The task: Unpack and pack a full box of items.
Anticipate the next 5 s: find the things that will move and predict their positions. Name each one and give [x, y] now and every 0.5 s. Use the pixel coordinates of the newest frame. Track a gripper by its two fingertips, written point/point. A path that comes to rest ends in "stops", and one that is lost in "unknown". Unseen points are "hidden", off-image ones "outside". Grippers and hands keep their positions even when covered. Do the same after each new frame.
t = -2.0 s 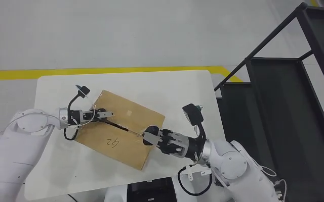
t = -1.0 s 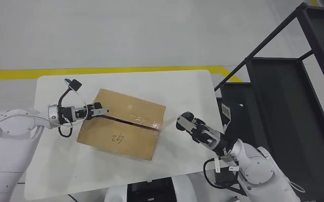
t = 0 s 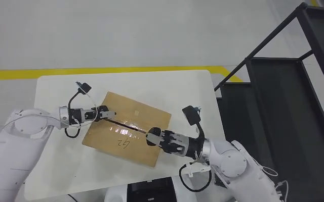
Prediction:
clear packing tape strip: [145, 133] [141, 132] [135, 129] [133, 128] [131, 127] [131, 127] [132, 127] [134, 128] stops
robot's left gripper: [107, 112]/[115, 114] [105, 111]/[113, 113] [102, 112]/[110, 113] [102, 112]/[109, 114] [100, 111]/[107, 112] [99, 111]/[106, 113] [96, 111]/[102, 112] [98, 112]/[104, 113] [101, 107]/[105, 113] [124, 117]/[125, 124] [132, 119]/[133, 120]
robot's right gripper: [146, 136]/[146, 136] [122, 141]/[122, 141] [112, 139]/[112, 139] [112, 128]/[112, 128] [112, 126]/[113, 126] [115, 124]/[115, 124] [110, 119]/[122, 119] [106, 126]/[121, 119] [122, 132]/[136, 126] [136, 131]/[148, 128] [134, 139]/[144, 134]

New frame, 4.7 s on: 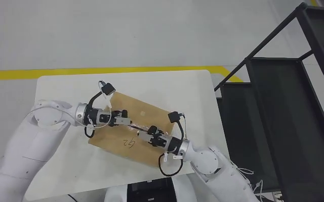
robot's left gripper: [130, 118]/[131, 122] [130, 118]/[130, 119] [125, 125]/[126, 127] [118, 117]/[116, 118] [97, 110]/[91, 110] [92, 114]/[85, 114] [91, 118]/[85, 117] [89, 118]/[82, 117] [82, 120]/[75, 118] [82, 117]/[72, 115] [61, 103]/[31, 100]
robot's right gripper: [139, 135]/[149, 131] [135, 135]/[144, 130] [139, 126]/[150, 124] [147, 130]/[155, 125] [142, 133]/[150, 131] [151, 131]/[156, 130] [160, 137]/[164, 138] [133, 124]/[138, 122] [104, 124]/[117, 123] [114, 112]/[124, 106] [184, 109]/[191, 96]

